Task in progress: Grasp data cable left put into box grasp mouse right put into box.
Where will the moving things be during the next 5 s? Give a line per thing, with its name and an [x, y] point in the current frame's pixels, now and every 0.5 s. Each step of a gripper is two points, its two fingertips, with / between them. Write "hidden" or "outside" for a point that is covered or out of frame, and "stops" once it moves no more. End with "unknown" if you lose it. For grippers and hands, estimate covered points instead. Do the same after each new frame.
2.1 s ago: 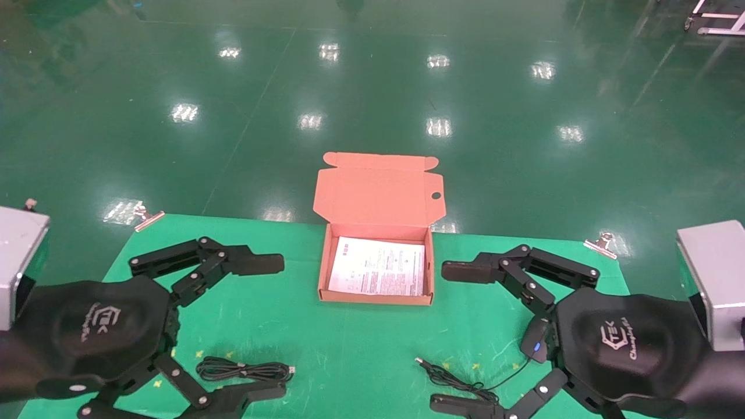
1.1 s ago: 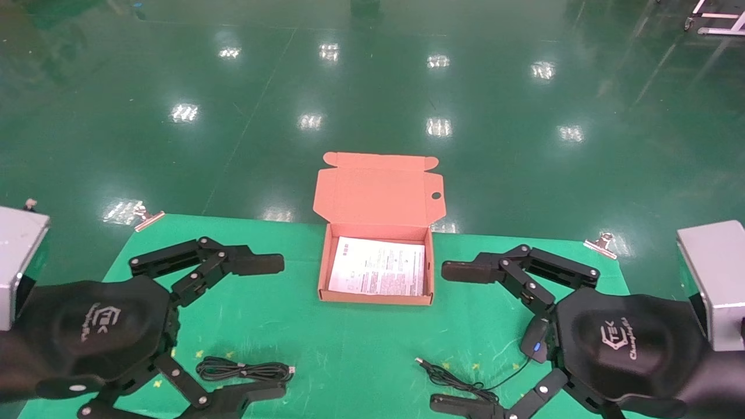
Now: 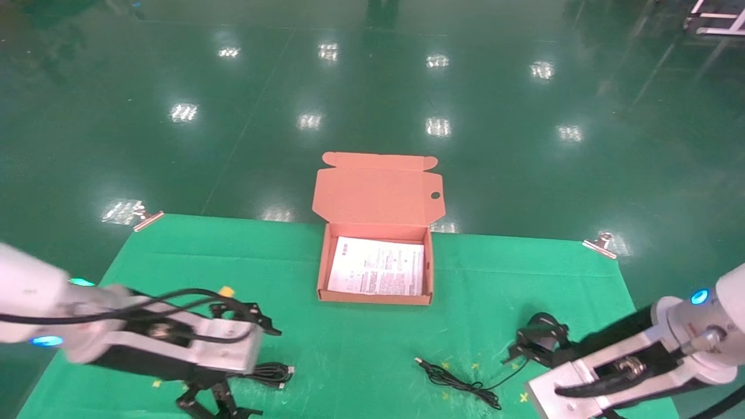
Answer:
black coiled data cable: [244, 371] [244, 371] [244, 371] [244, 371] [245, 370] [246, 367] [248, 364] [254, 300] [261, 221] [290, 125] [289, 82]
black wired mouse: [539, 336] [539, 336] [539, 336] [539, 336] [539, 336] [539, 336] [539, 336] [533, 314] [525, 285] [454, 165] [387, 117]
robot's left gripper: [262, 417]/[279, 354] [248, 404]/[257, 351] [249, 401]/[249, 355] [239, 395]/[239, 351] [236, 390]/[236, 348] [238, 385]/[238, 354] [240, 377]/[240, 363] [241, 358]/[241, 351] [252, 234]/[252, 228] [273, 135]/[272, 129] [267, 89]/[265, 82]
robot's right gripper: outside/[508, 374] [535, 417]/[513, 362] [496, 416]/[487, 363] outside/[479, 369] outside/[480, 371] [481, 413]/[478, 376] [478, 403]/[476, 386] [482, 378]/[482, 374] [497, 232]/[497, 229] [446, 88]/[446, 85] [407, 29]/[408, 26]

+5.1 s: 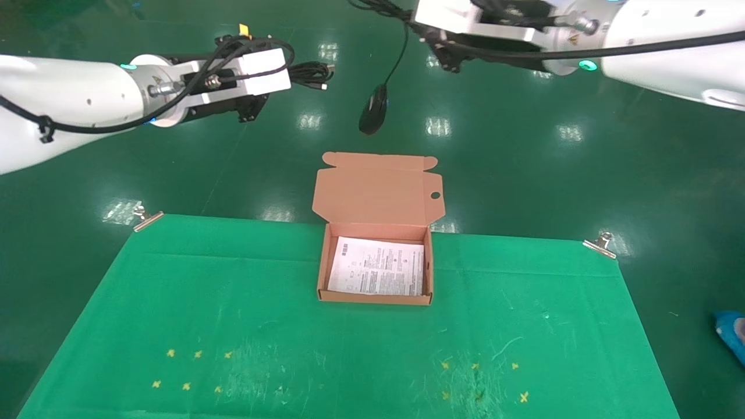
black coiled data cable: [287, 76] [272, 111] [236, 150] [225, 159] [228, 160] [261, 181] [336, 229] [383, 260] [388, 268] stops
black wired mouse: [374, 111] [398, 177] [374, 212] [354, 248] [353, 258] [357, 265] [360, 273] stops
robot's left gripper: [265, 89]/[264, 82] [248, 121]/[247, 115] [211, 159]/[210, 153] [198, 168]/[197, 163] [198, 169]/[197, 163] [246, 189]/[246, 183] [332, 229]/[333, 224] [373, 256]/[373, 251] [375, 261]/[376, 253] [379, 205]/[380, 186] [364, 201]/[360, 166]
robot's right gripper: [402, 32]/[403, 28] [390, 98]/[390, 95] [368, 160]/[368, 158] [351, 194]/[352, 191] [373, 222]/[374, 220] [387, 219]/[389, 213] [449, 199]/[458, 177] [485, 203]/[502, 164] [488, 207]/[507, 162] [492, 157]/[514, 107] [488, 164]/[510, 112]

